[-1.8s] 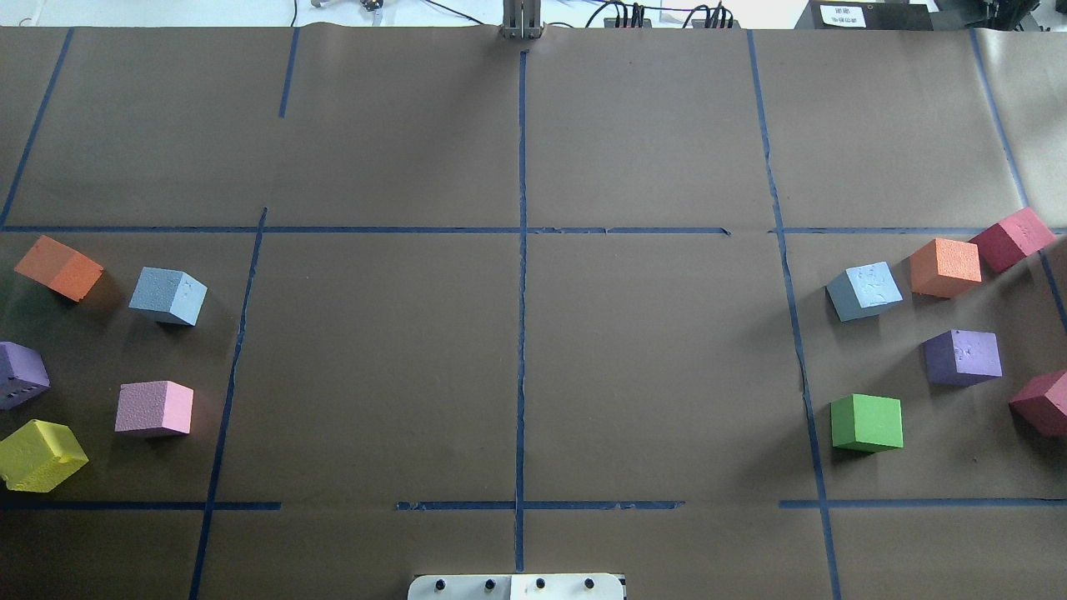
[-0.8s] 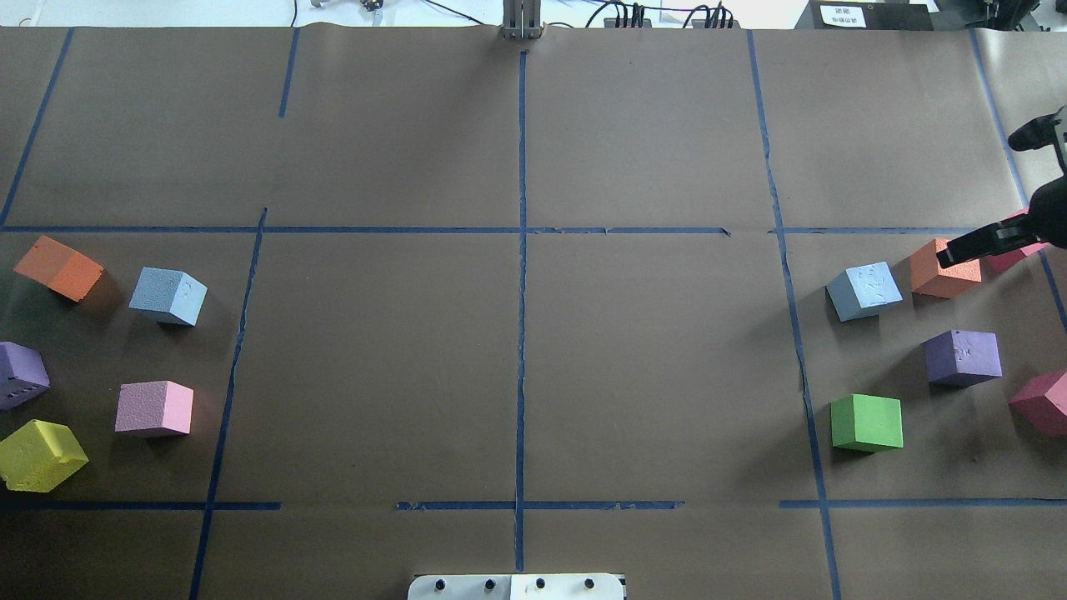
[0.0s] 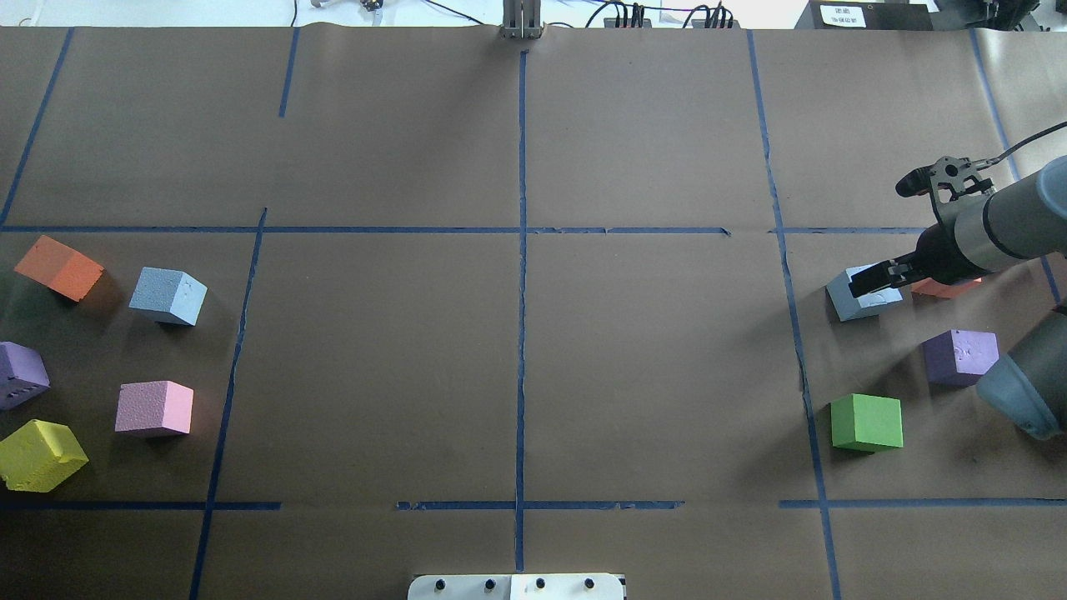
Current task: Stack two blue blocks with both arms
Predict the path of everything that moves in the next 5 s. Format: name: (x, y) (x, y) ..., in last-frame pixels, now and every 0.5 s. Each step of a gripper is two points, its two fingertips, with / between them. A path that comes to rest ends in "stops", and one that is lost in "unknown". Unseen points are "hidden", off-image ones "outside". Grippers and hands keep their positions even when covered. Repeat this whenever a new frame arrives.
light blue block: (864, 292) (864, 292) (781, 286) (646, 278) (524, 271) (513, 281) stops
robot's left gripper: outside outside outside outside outside outside outside outside outside outside (48, 259)/(110, 267)
robot's right gripper: (852, 291)/(907, 277) (835, 303)/(886, 288) (824, 299)/(859, 288) (679, 274)/(716, 267) (503, 274)/(542, 274) (491, 286)/(534, 286) (488, 263)/(549, 262) (610, 186)/(680, 177) (896, 201)/(958, 172) outside outside

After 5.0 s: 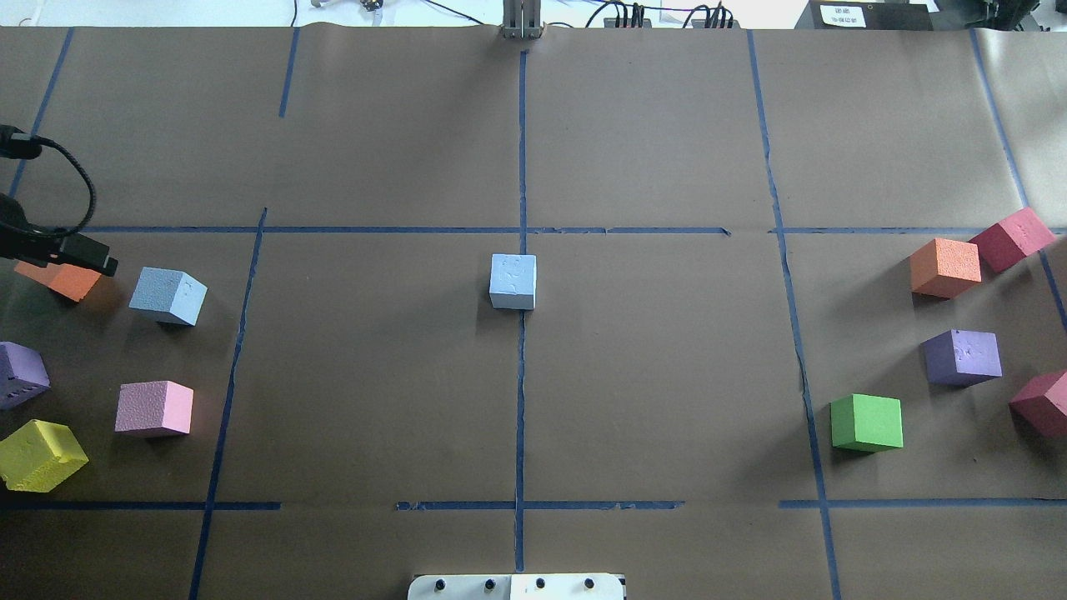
light blue block: (168, 297) (168, 297) (172, 296) (236, 276) (300, 257) (395, 251) (503, 259) (515, 273) (512, 267) stops
robot's left gripper: (50, 259)/(112, 268) (116, 271)/(176, 281) (134, 284)/(190, 295) (156, 295)/(190, 302) (225, 258)/(259, 263) (399, 241)/(438, 240) (486, 262)/(525, 259) (498, 276)/(536, 275) (491, 265)/(529, 265) (484, 256)/(537, 255) (478, 250)/(544, 248)

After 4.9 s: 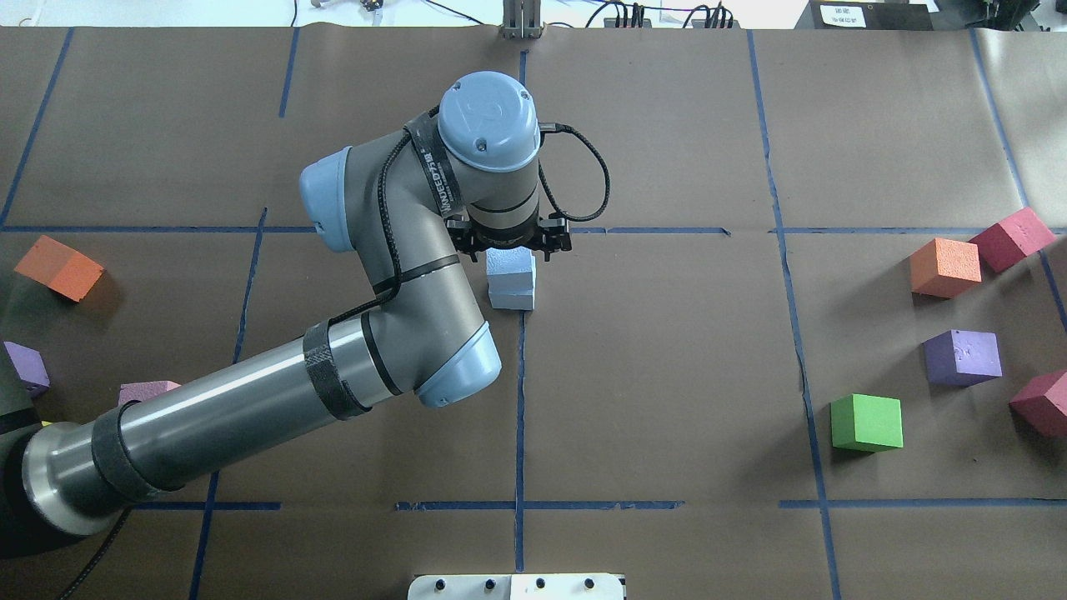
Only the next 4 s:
robot's left gripper: (479, 254)/(545, 253) (403, 219)/(473, 221) (95, 171)/(160, 196) outside outside outside stops

